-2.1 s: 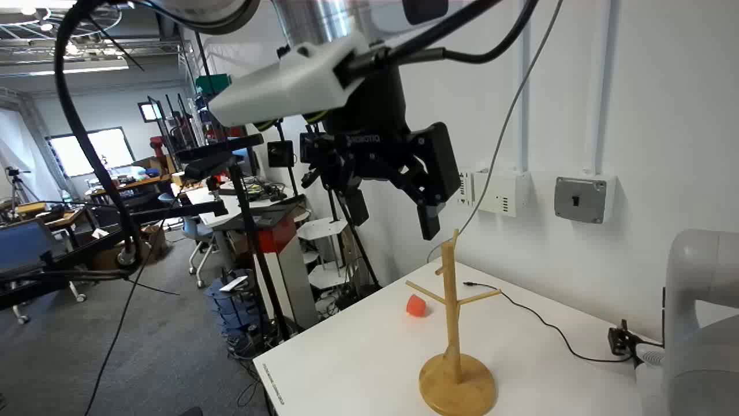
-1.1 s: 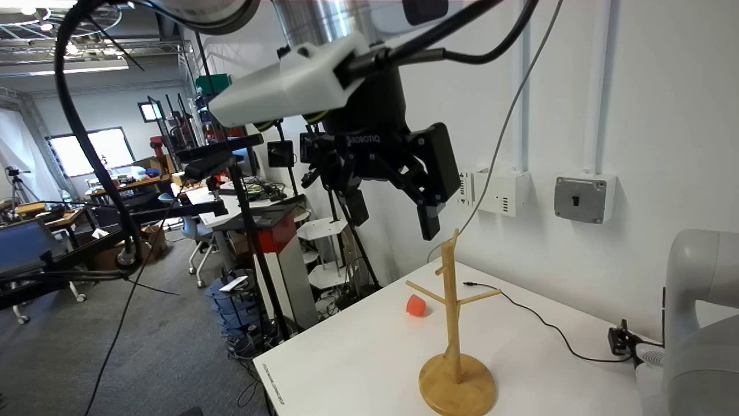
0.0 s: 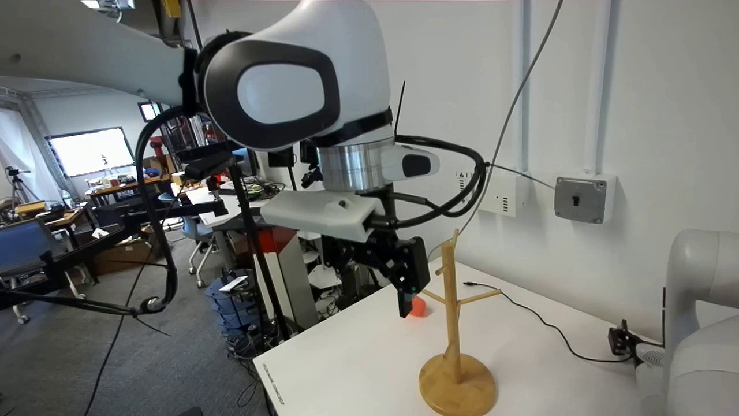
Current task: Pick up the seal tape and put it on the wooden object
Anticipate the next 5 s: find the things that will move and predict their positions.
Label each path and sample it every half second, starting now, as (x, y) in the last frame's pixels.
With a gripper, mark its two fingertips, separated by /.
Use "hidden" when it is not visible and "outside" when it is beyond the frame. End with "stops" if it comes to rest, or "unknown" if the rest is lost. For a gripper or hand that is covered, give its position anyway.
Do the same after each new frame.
gripper: (405, 315)/(354, 297) (394, 370)/(344, 346) (388, 389)/(339, 362) (382, 392)/(334, 364) (379, 391)/(335, 361) (381, 389)/(338, 359) (399, 390)/(355, 359) outside/(405, 397) outside/(391, 392) outside/(377, 386) outside/(369, 403)

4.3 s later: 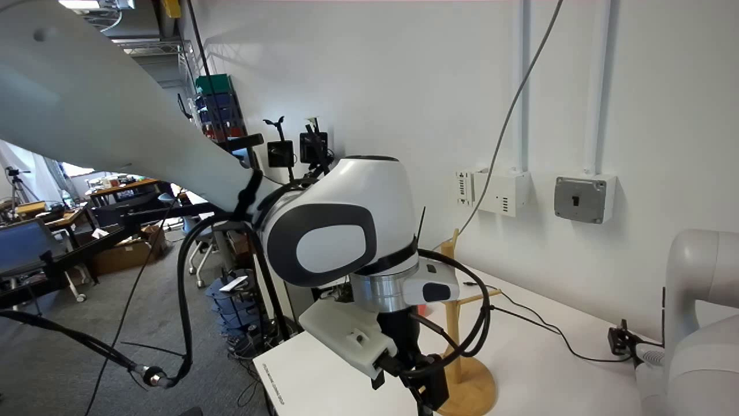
gripper: outside/(380, 389) outside/(375, 389) outside outside outside outside outside outside outside outside outside

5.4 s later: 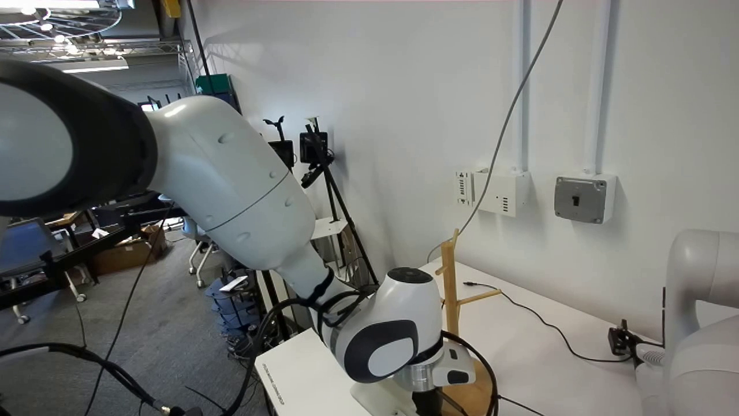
beige tape roll: hidden hidden hidden hidden hidden (412, 404) (417, 398) (422, 387) (421, 378) (420, 371) (421, 369)
gripper: outside outside outside outside (395, 409)/(382, 405) (390, 403)/(376, 399) (394, 397)/(381, 393) (403, 386)/(390, 383) (395, 371)/(382, 367) (400, 363)/(387, 360) (401, 362)/(389, 358)

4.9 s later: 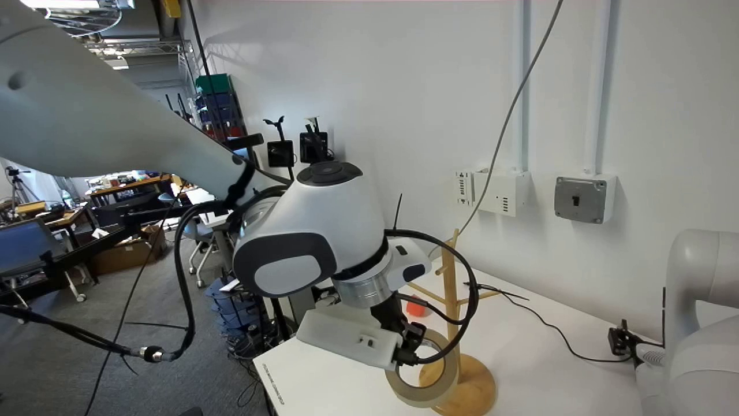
beige tape roll: (421, 369) (421, 370) (420, 372) (429, 366) (432, 369) (427, 389) (421, 408) hidden (434, 415) (437, 410) (441, 402)
gripper: (401, 362)/(389, 358) (401, 362)/(389, 358) (400, 365)/(388, 361) (403, 362)/(391, 358) (413, 357)/(401, 354) (412, 361)/(400, 358) outside outside outside (418, 398)/(406, 395) (419, 403)/(407, 400)

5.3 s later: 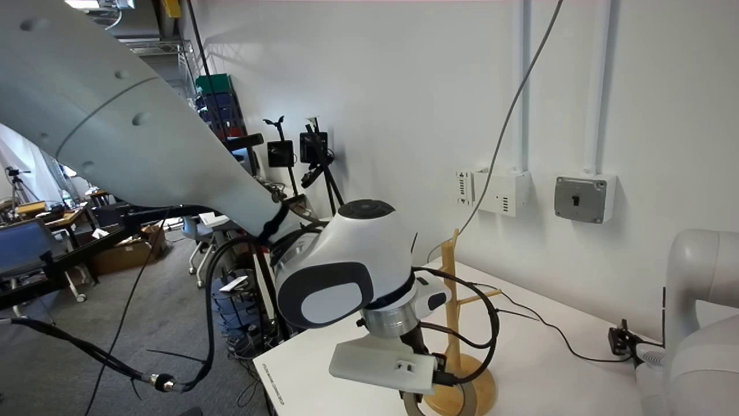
beige tape roll: (440, 398) (440, 387) (439, 384) (434, 391) (425, 404) (431, 407) (441, 385) (442, 367) (441, 362) (447, 366) (455, 358)
gripper: (418, 398)/(406, 396) (418, 381)/(404, 379) (417, 370)/(404, 367) (411, 391)/(400, 387) (409, 400)/(398, 396) outside/(400, 413) (422, 377)/(410, 374) (420, 365)/(408, 362) (417, 355)/(406, 352) (424, 368)/(405, 363) (435, 380)/(393, 368)

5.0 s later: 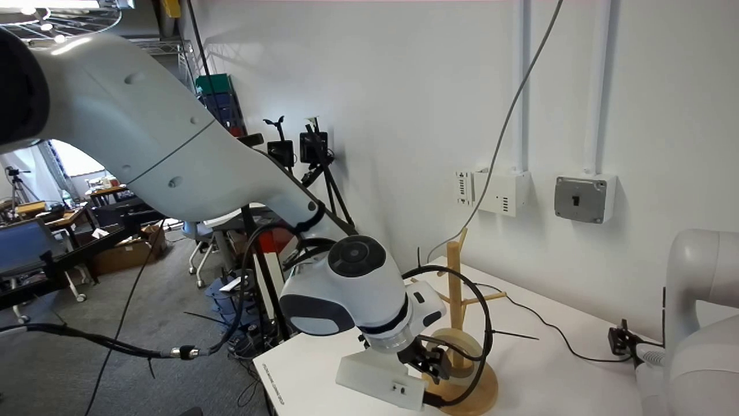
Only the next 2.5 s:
gripper: (435, 380)/(393, 368) (432, 393)/(387, 380) (418, 370)/(374, 360) (415, 358)/(371, 351) stops

